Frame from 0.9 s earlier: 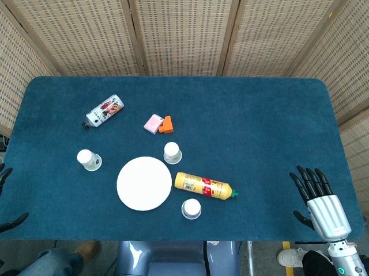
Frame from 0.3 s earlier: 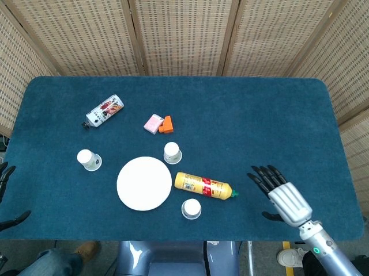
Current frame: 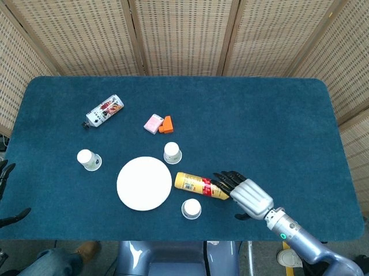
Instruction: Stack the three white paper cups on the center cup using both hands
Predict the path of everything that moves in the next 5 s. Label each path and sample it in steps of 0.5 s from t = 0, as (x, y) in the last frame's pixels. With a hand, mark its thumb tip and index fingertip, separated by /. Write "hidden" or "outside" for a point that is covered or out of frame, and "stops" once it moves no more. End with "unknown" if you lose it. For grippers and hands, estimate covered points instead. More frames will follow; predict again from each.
white paper cup: (191, 209) (191, 209) (191, 209) (188, 205) (183, 177) (175, 151) (173, 145) (171, 145) (171, 149) stops
left five-fingered robot hand: (31, 208)/(16, 164) (33, 209)/(20, 164) (34, 208)/(21, 163) (35, 207)/(22, 163) (35, 202)/(21, 158) (36, 197)/(23, 153) (38, 196)/(25, 152) (38, 195)/(25, 152) (37, 194)/(24, 152) (39, 193)/(29, 150) (55, 181)/(58, 141)
right five-fingered robot hand: (235, 216)/(210, 181) (207, 224)/(180, 194) (201, 221)/(179, 197) (195, 214)/(179, 193) (188, 186)/(176, 165) (178, 158)/(169, 137) (176, 151)/(169, 130) (173, 152)/(165, 131) (172, 156)/(157, 123) (191, 149)/(170, 114) (257, 163)/(241, 128)

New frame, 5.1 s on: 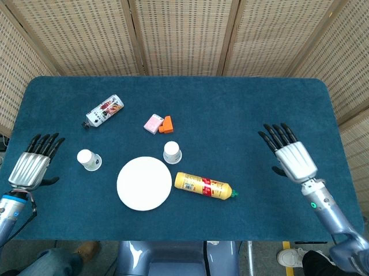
white paper cup: (89, 160) (89, 160) (89, 160) (87, 162) (97, 152) (138, 143) (163, 143) (173, 144) (172, 146) (172, 149) (172, 151)
left five-fingered robot hand: (59, 178)/(65, 139) (77, 172)/(90, 137) (83, 169)/(95, 143) (84, 168)/(89, 146) (92, 161)/(97, 140) (130, 151)/(140, 129) (157, 150)/(167, 129) (168, 150)/(176, 132) (167, 151)/(178, 129) (165, 151)/(186, 114) (159, 147)/(177, 106)
right five-fingered robot hand: (272, 167)/(258, 132) (288, 190)/(283, 152) (291, 190)/(288, 151) (292, 189)/(289, 151) (294, 189)/(292, 150) (298, 187)/(299, 147) (302, 185)/(305, 145) (306, 183)/(310, 143) stops

